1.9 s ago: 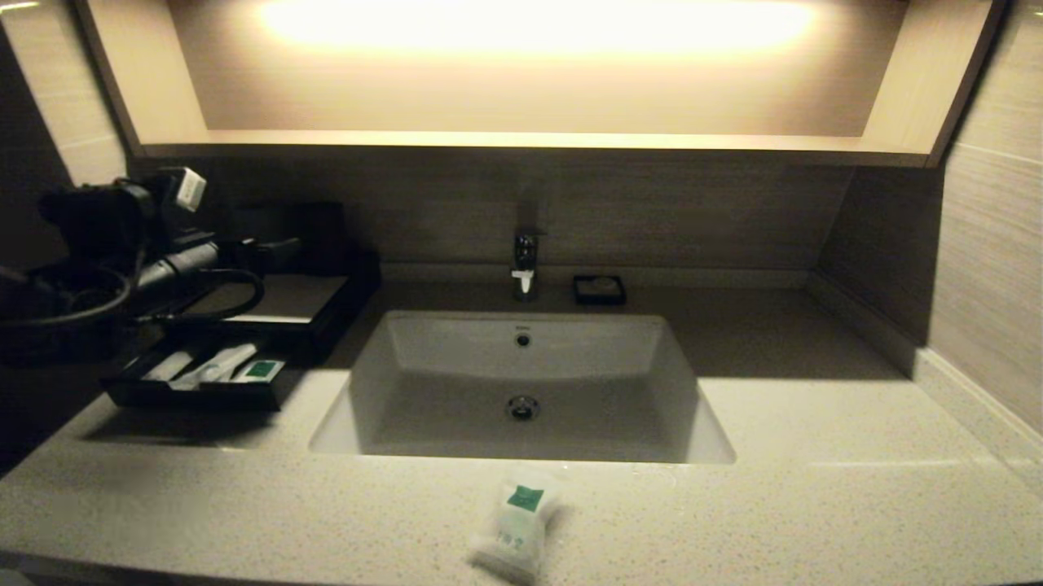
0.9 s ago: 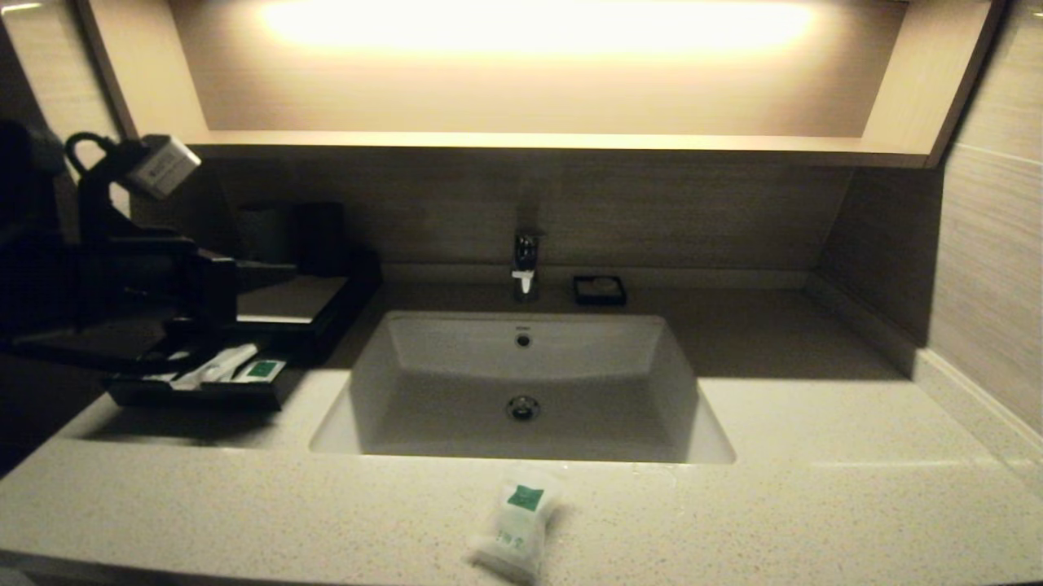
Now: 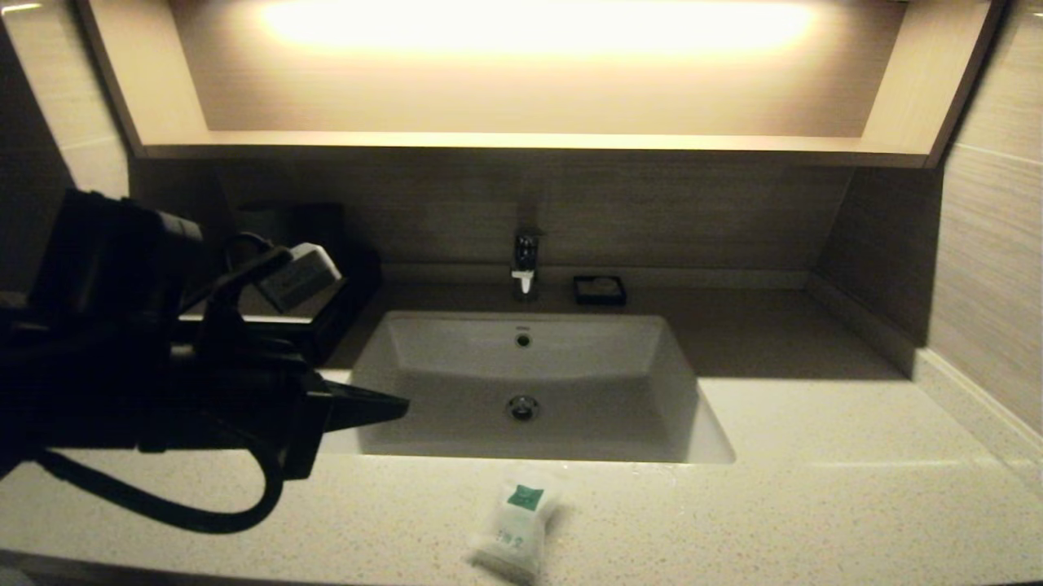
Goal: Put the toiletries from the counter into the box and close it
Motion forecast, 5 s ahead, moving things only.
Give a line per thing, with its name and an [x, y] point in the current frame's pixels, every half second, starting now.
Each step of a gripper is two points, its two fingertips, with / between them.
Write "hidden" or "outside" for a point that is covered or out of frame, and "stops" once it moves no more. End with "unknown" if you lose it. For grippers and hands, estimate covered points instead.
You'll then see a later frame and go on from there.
robot's left gripper: [400, 406]/[401, 407] [449, 458]/[451, 460] [474, 485]/[476, 487] [482, 474]/[518, 518] [480, 474]/[537, 541] [488, 471]/[551, 543] [491, 476]/[556, 552] [487, 474]/[553, 549] [489, 476]/[555, 552] [489, 478]/[555, 554] [486, 475]/[550, 547]

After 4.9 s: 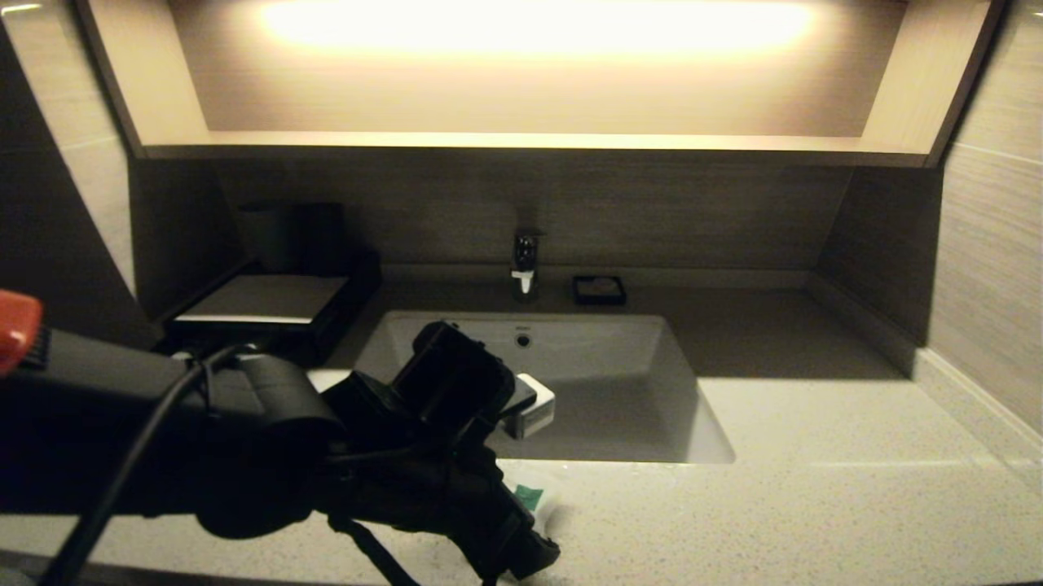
white toiletry packet with green label: [515, 527] [514, 523] [513, 506] [501, 447] [436, 396] [357, 347] [288, 306] [282, 318] [275, 329] [272, 338] [270, 343]
robot's left gripper: [487, 475]/[553, 550] [499, 490]/[533, 528] [516, 504]/[518, 505] [507, 451]/[509, 452] [429, 372]/[431, 373] [327, 328]/[329, 328] [278, 314]/[280, 314] [264, 328]/[266, 328] [265, 338]/[267, 338] [263, 346]/[265, 346] [267, 352]/[269, 352]

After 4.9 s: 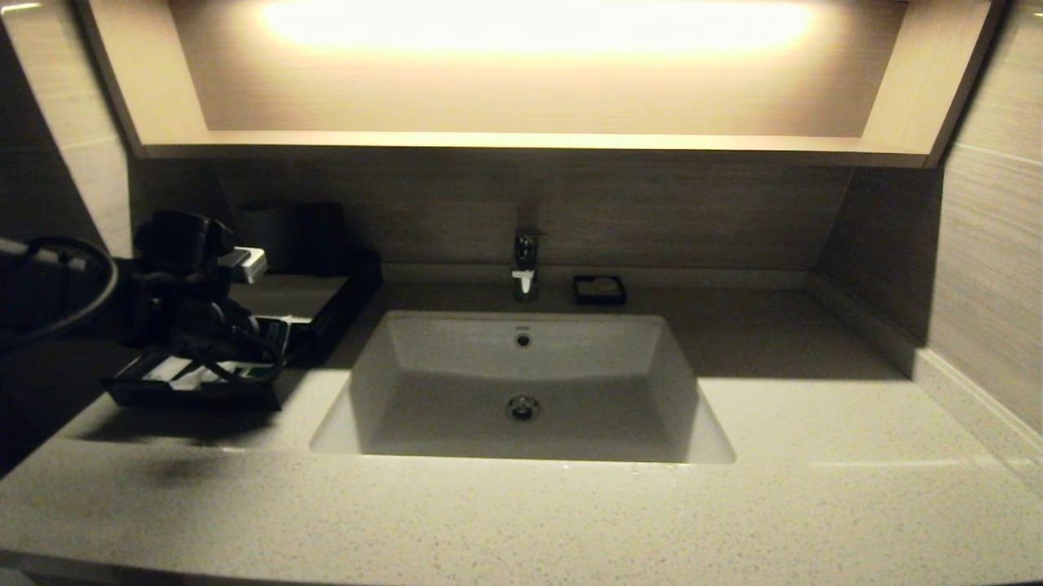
robot's left gripper: [265, 350]/[267, 350] [268, 355]/[270, 355] [264, 356]/[266, 357] [260, 359]/[262, 360] [242, 356]/[280, 363] [226, 342]/[289, 352] [184, 301]/[266, 312] [132, 315]/[173, 317] [133, 382]/[136, 382] [108, 405]/[111, 404] [120, 428]/[123, 427]

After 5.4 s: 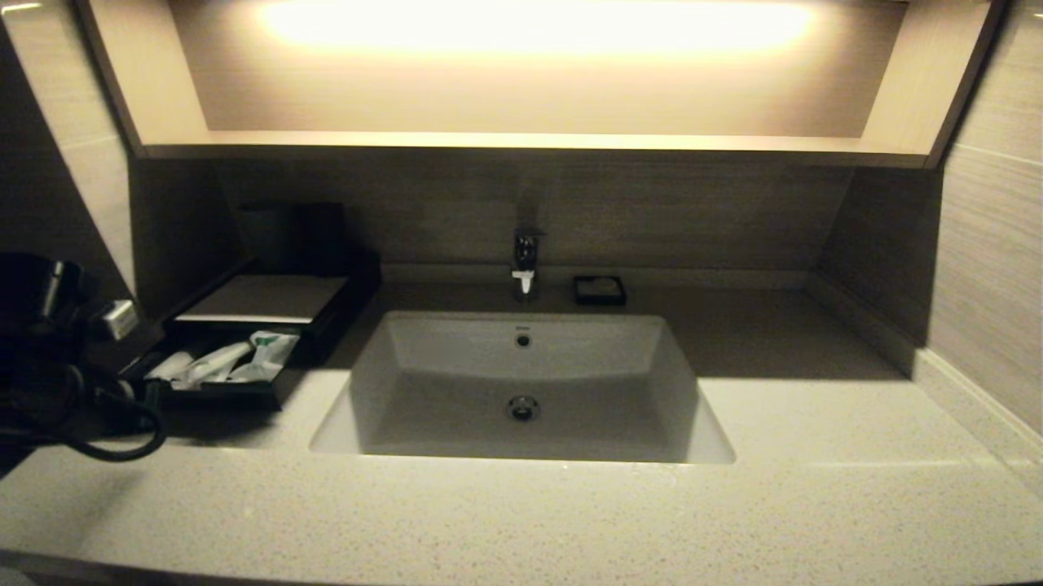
white toiletry packet with green label: [271, 352] [268, 350] [268, 345] [270, 336] [272, 327] stops
black box drawer: [205, 370] [207, 367] [213, 362] [223, 352] [233, 342] stops
robot's left gripper: [148, 426]/[150, 426] [181, 411]/[183, 411] [197, 397]/[199, 396] [224, 377]/[226, 376] [236, 368]/[238, 367] [224, 369]/[226, 369] [195, 353]/[197, 352] [200, 353]/[202, 353] [208, 349]/[210, 349] [219, 335]/[221, 335] [226, 341]/[228, 341]

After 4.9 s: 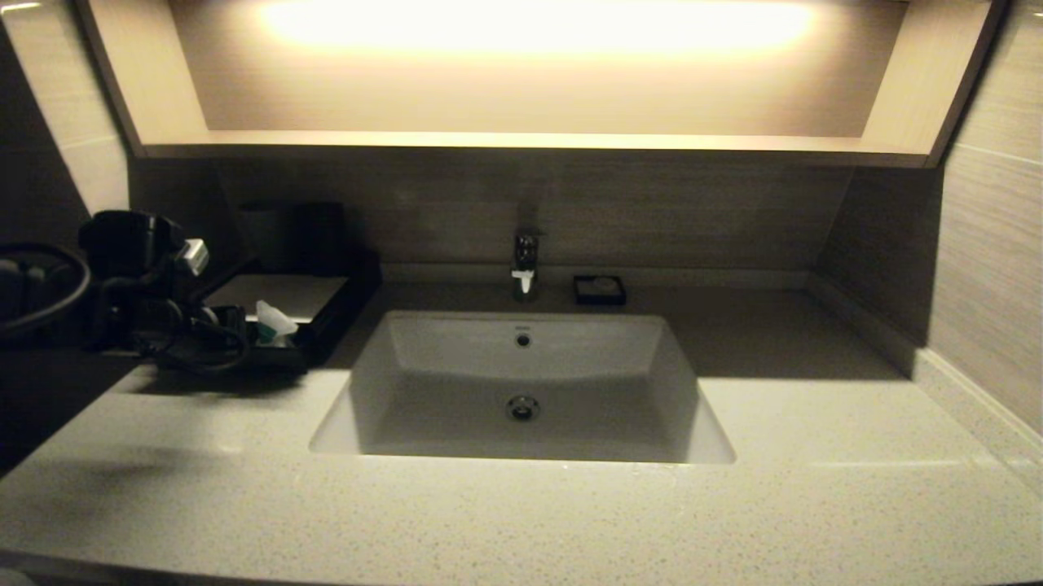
white toiletry packet with green label: [274, 327] [274, 327] [274, 327] [274, 328] [273, 335] [267, 340] [264, 342] stops
black box drawer: [233, 342] [233, 342] [233, 342] [231, 344] [223, 352] [217, 358] stops
robot's left gripper: [226, 340]/[228, 340] [231, 343]/[233, 343] [236, 348]/[238, 348] [235, 353]/[237, 353] [223, 366]/[225, 366] [210, 365]/[213, 365] [223, 340]/[225, 340] [243, 326]/[245, 325] [257, 332]/[259, 332] [264, 334]/[266, 333] [269, 334]/[271, 334]

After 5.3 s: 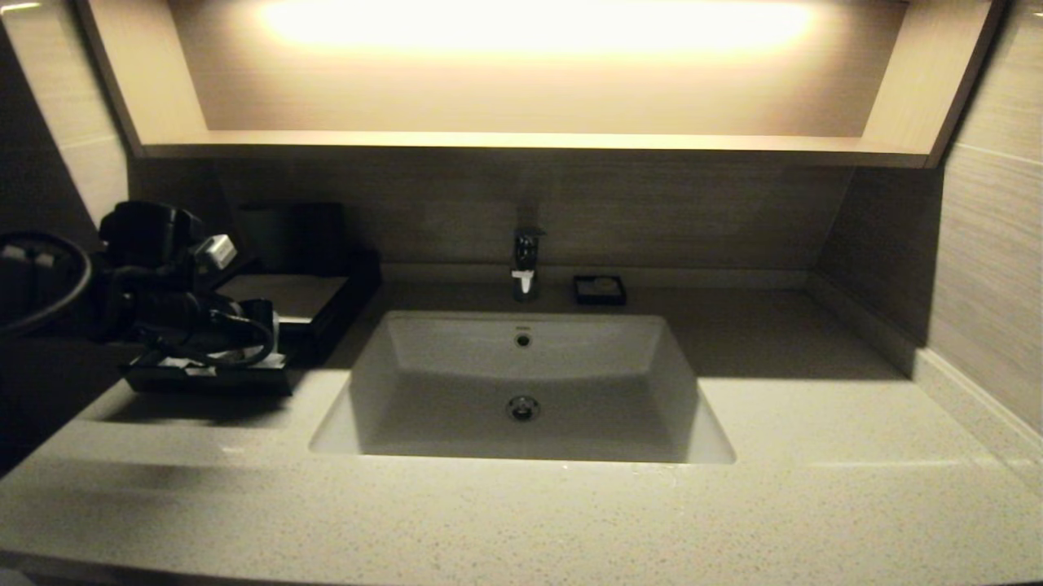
robot's left gripper: [265, 338]/[267, 337] [261, 320]/[263, 320] [262, 325]/[264, 324] [258, 335]/[260, 334] [259, 343]/[261, 343] [250, 326]/[253, 326] [225, 318]/[228, 317] [206, 355]/[208, 355] [206, 377]/[208, 377] [207, 391]/[210, 390] [224, 384]/[226, 383]

